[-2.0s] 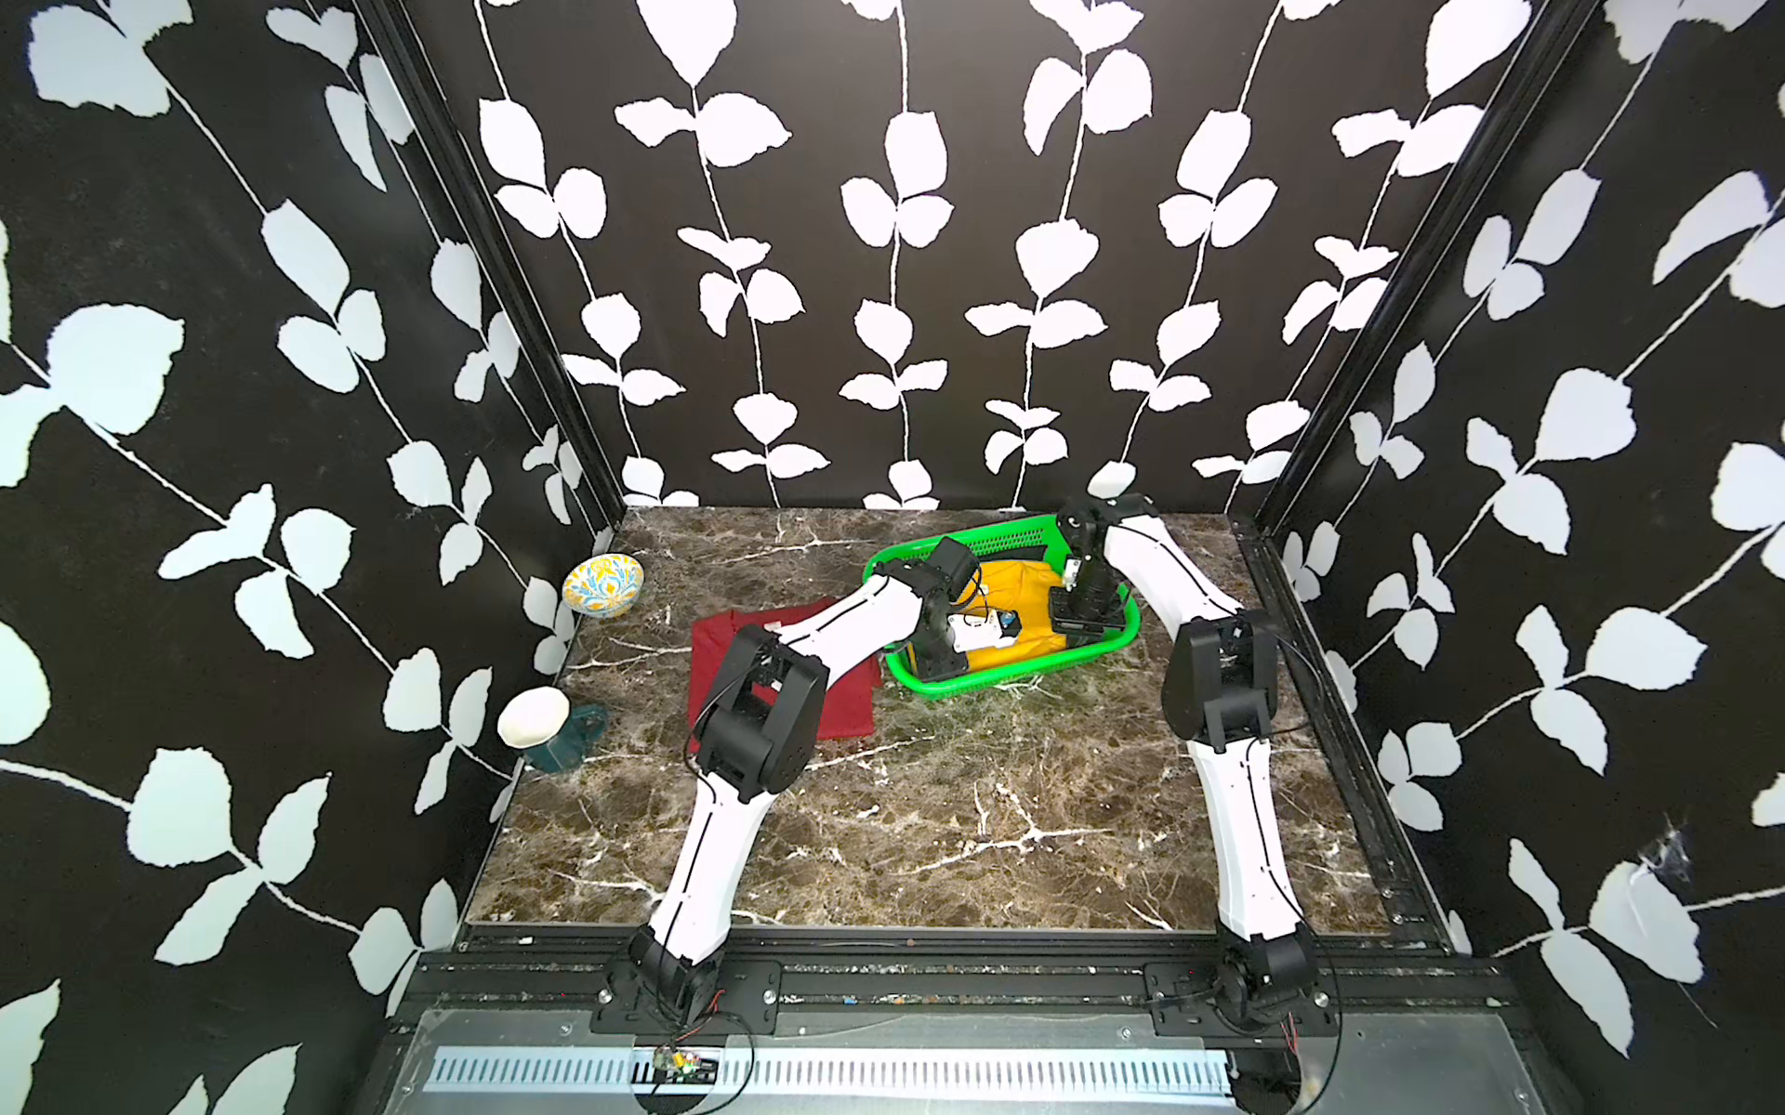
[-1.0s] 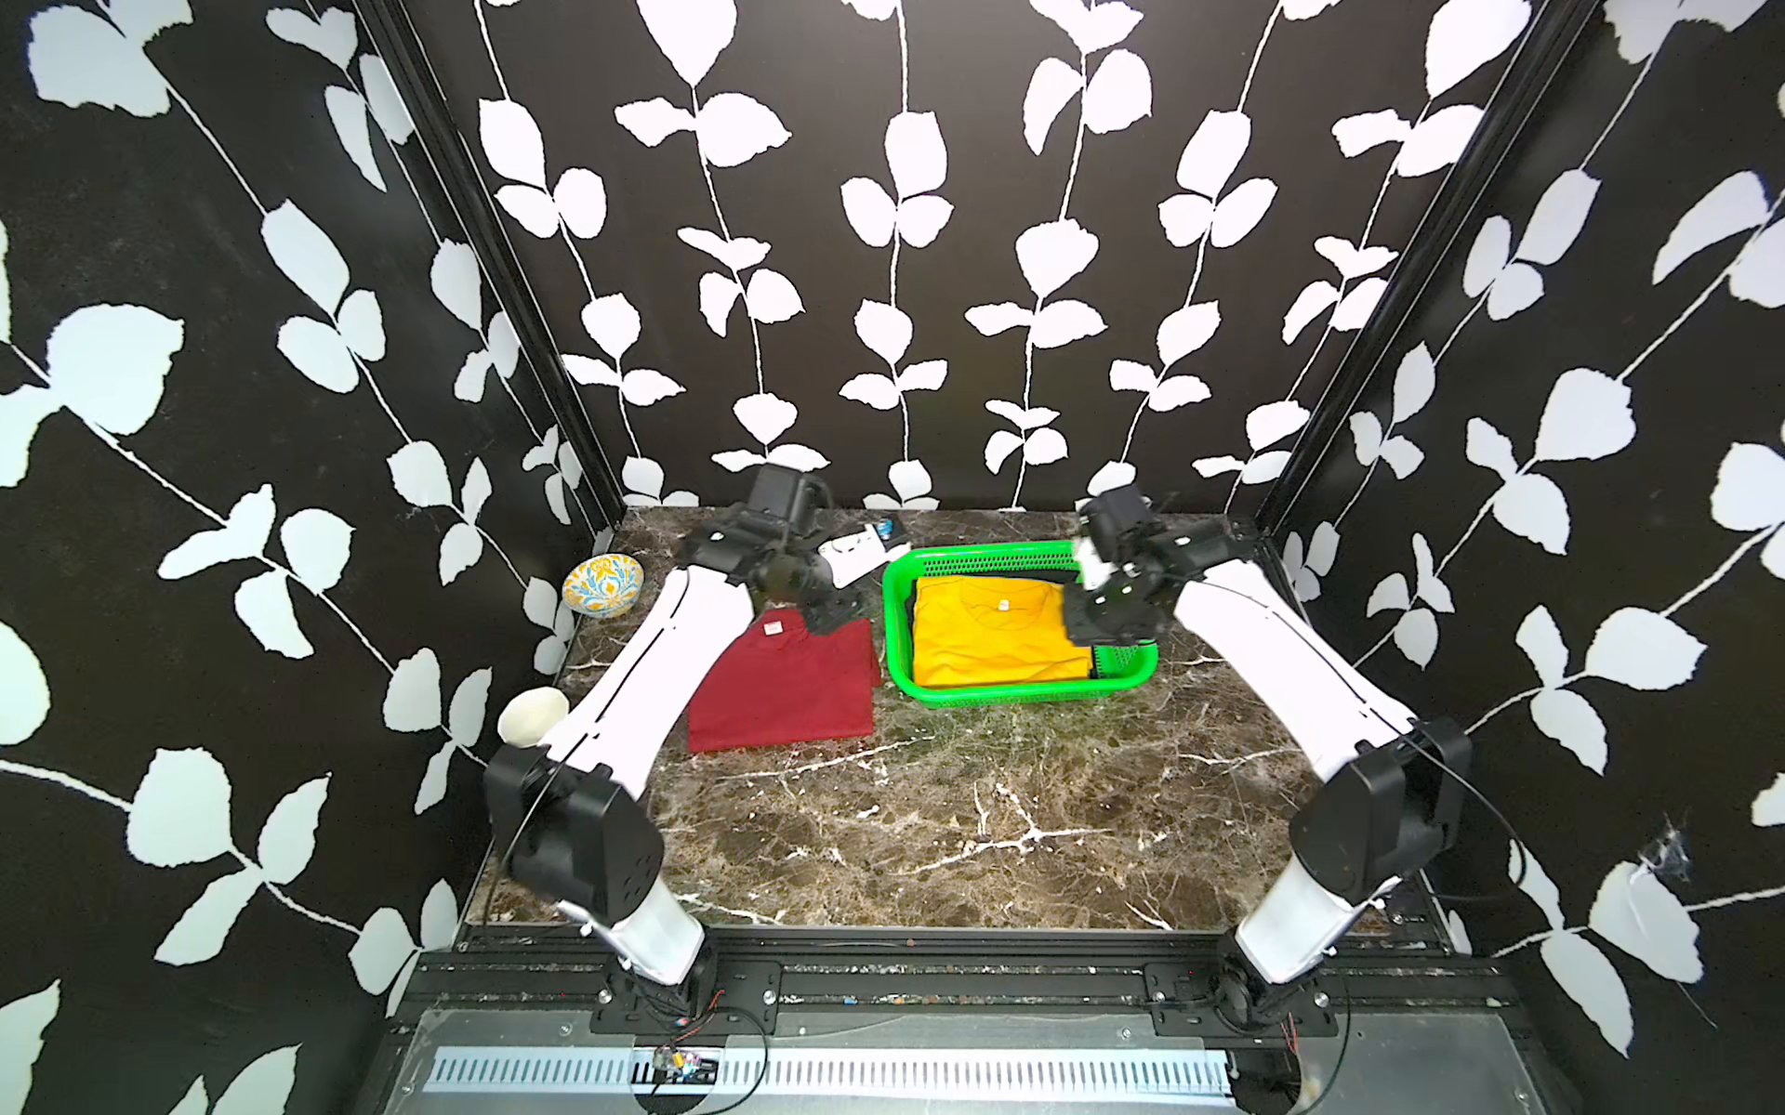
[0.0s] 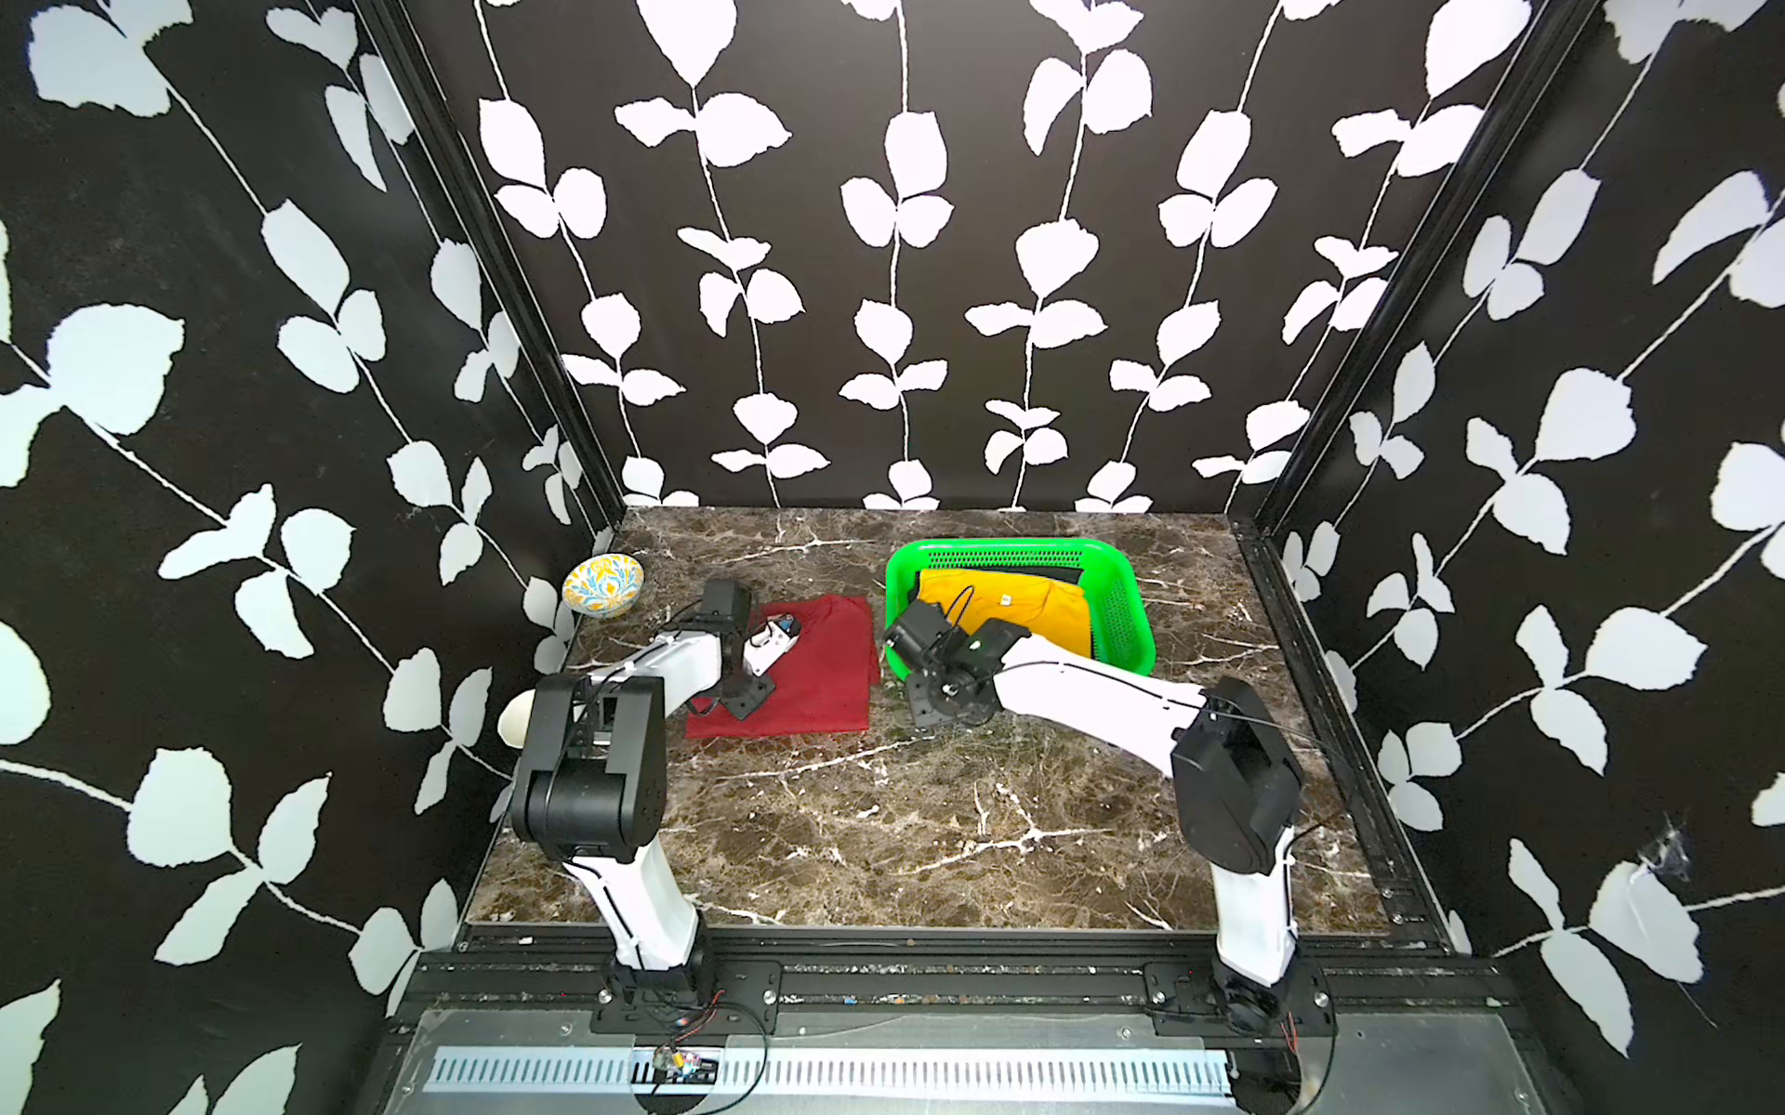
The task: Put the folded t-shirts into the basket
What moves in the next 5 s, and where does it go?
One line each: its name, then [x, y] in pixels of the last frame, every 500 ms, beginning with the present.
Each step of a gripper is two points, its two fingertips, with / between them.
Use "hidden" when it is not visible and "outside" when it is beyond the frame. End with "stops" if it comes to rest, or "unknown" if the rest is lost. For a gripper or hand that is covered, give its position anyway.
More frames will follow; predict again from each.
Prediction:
red folded t-shirt: [781, 669] [795, 709] [802, 769] [829, 781] [886, 796] [920, 806] [919, 809] [924, 828] [938, 837] stops
robot's left gripper: [738, 684]/[759, 704] [763, 729]/[779, 753] [750, 773]/[767, 803] [739, 754]/[761, 787] [809, 724]/[821, 760] [826, 736]/[834, 766] [825, 779]/[826, 780] [832, 805]/[832, 807] [859, 799]/[859, 801] stops
robot's right gripper: [928, 706]/[950, 702] [931, 682]/[954, 679] [829, 752]/[850, 744] [904, 818]/[924, 811] [1000, 822]/[1026, 814] [1031, 786]/[1086, 774] [990, 768]/[1047, 767] [935, 760]/[982, 786] [905, 717]/[953, 738] [921, 737]/[959, 748] [961, 749]/[962, 750]

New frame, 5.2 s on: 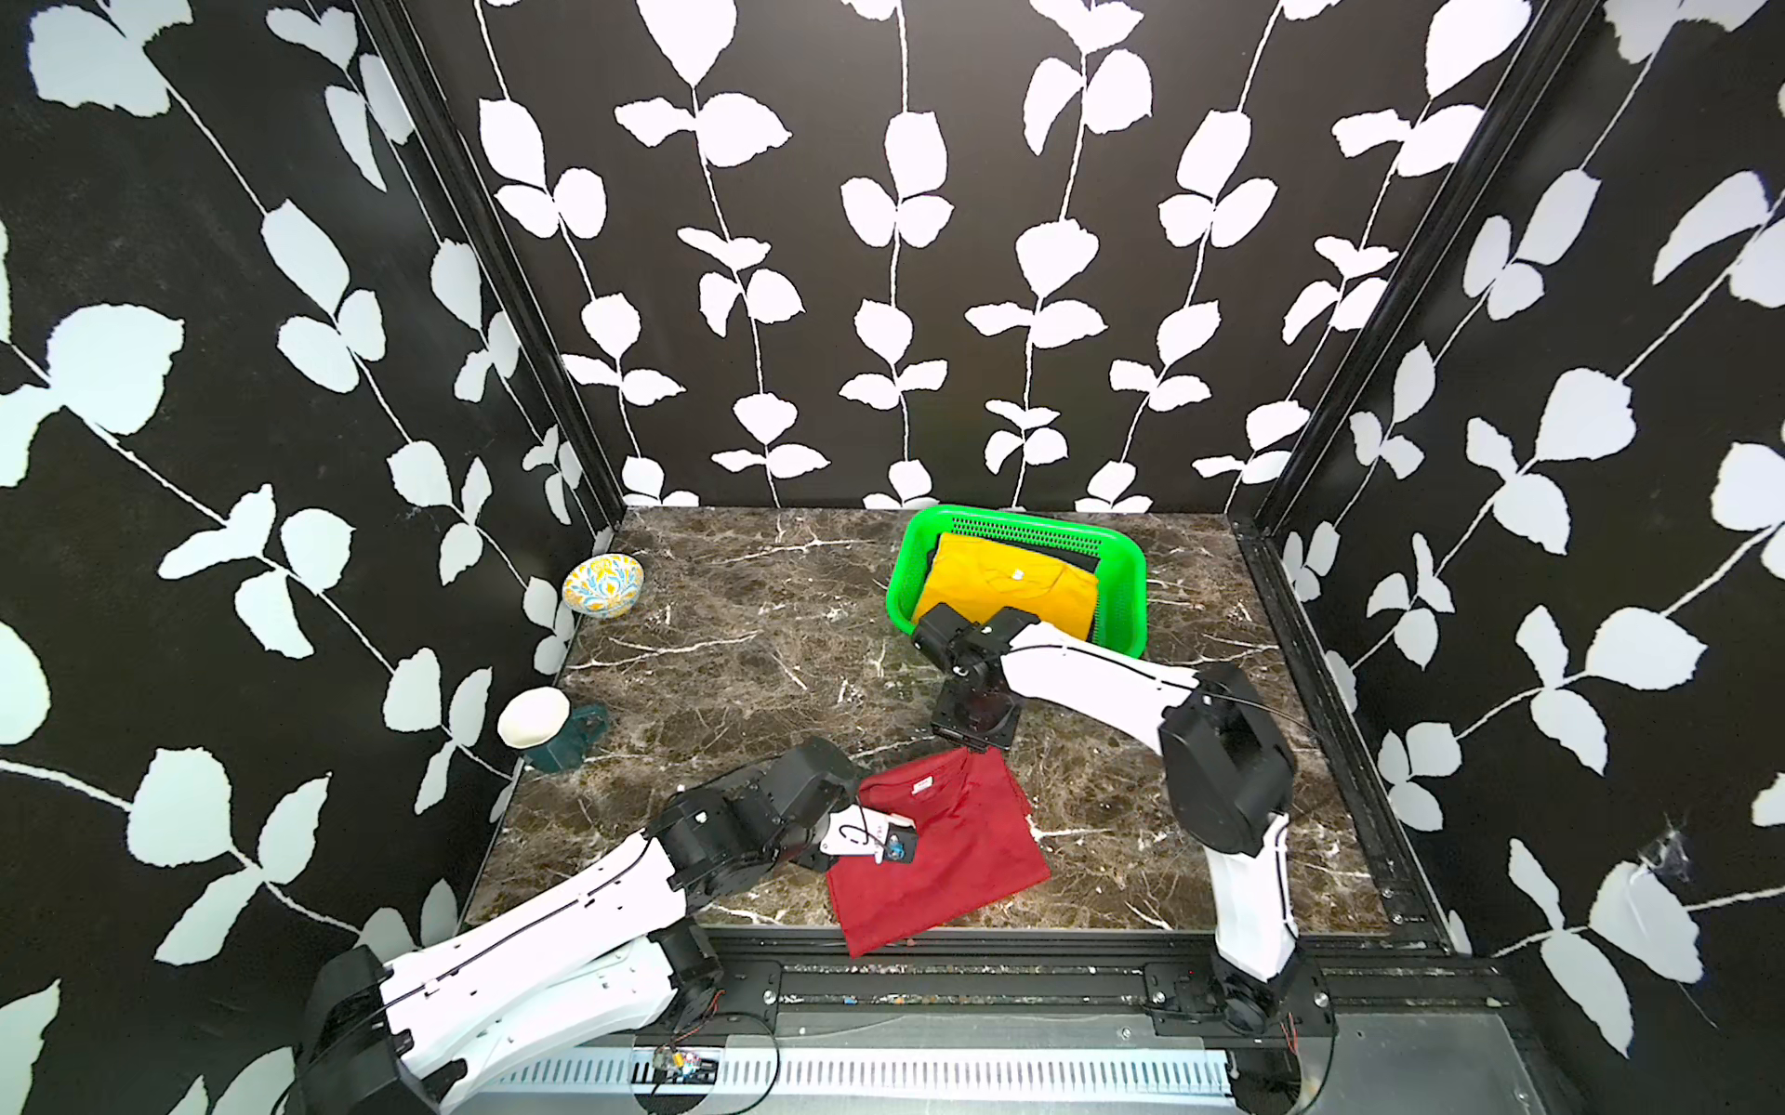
green plastic basket: [1018, 591] [1018, 591] [1018, 591] [1005, 595] [981, 634] [977, 688] [976, 716] stops
yellow folded t-shirt: [1007, 597] [1007, 597] [1007, 597] [996, 601] [973, 636] [969, 696] [968, 730] stops
red folded t-shirt: [937, 847] [971, 781] [1008, 700] [1000, 695] [1015, 747] [1047, 786] [1059, 784] [1036, 755] [1011, 750] [993, 739] [983, 736]
robot's left gripper: [848, 796]/[848, 798] [883, 710]/[883, 711] [948, 601]/[948, 602] [939, 626]/[939, 628] [939, 716]/[938, 717] [980, 799]/[979, 800] [985, 778]/[985, 780] [945, 750]/[945, 752] [913, 746]/[914, 748] [889, 729]/[889, 731] [886, 730]/[886, 731]
robot's right gripper: [965, 747]/[968, 749] [1023, 711]/[1025, 712] [1089, 642]/[1090, 644] [1065, 645]/[1066, 647] [1072, 673]/[1073, 674] [1103, 713]/[1105, 714] [1108, 678]/[1111, 680] [1056, 635]/[1059, 637] [1018, 642]/[1020, 644] [999, 644]/[1001, 646] [991, 642]/[993, 643]

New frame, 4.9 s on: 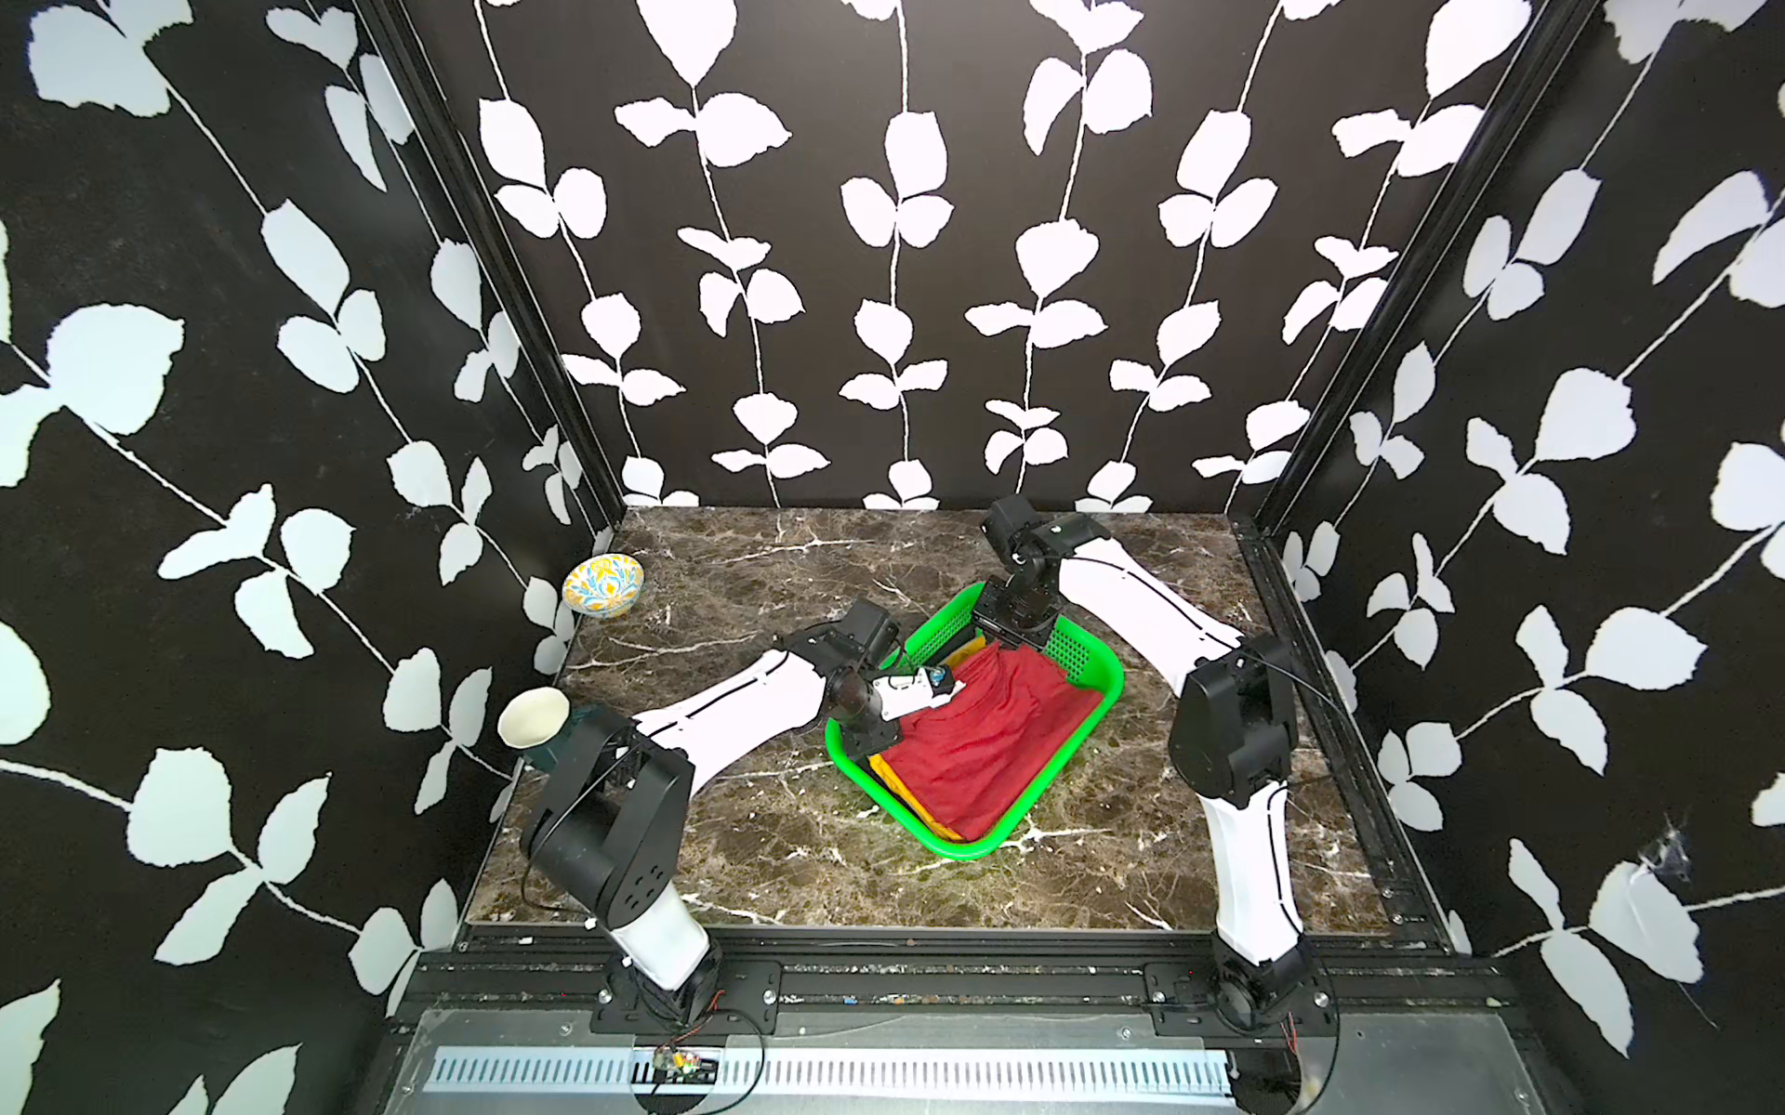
red folded t-shirt: [985, 739] [979, 728] [979, 728] [979, 728] [979, 725] [968, 722] [963, 722] [962, 722] [962, 722] [956, 730] [949, 740]
robot's left gripper: [886, 732]/[887, 733] [871, 724]/[875, 736] [878, 696]/[889, 726] [940, 736]/[943, 764] [911, 738]/[914, 764] [893, 722]/[899, 748] [844, 667]/[855, 693] [763, 697]/[781, 718] [733, 702]/[771, 721] [711, 690]/[769, 711] [713, 689]/[776, 705]
robot's right gripper: [991, 642]/[993, 643] [997, 609]/[1024, 625] [1024, 649]/[1053, 659] [1062, 699]/[1070, 700] [1068, 699]/[1070, 700] [1031, 698]/[1036, 699] [1020, 749]/[1024, 749] [1012, 740]/[1019, 740] [1054, 719]/[1062, 720] [1020, 758]/[1029, 764] [1032, 673]/[1064, 678]

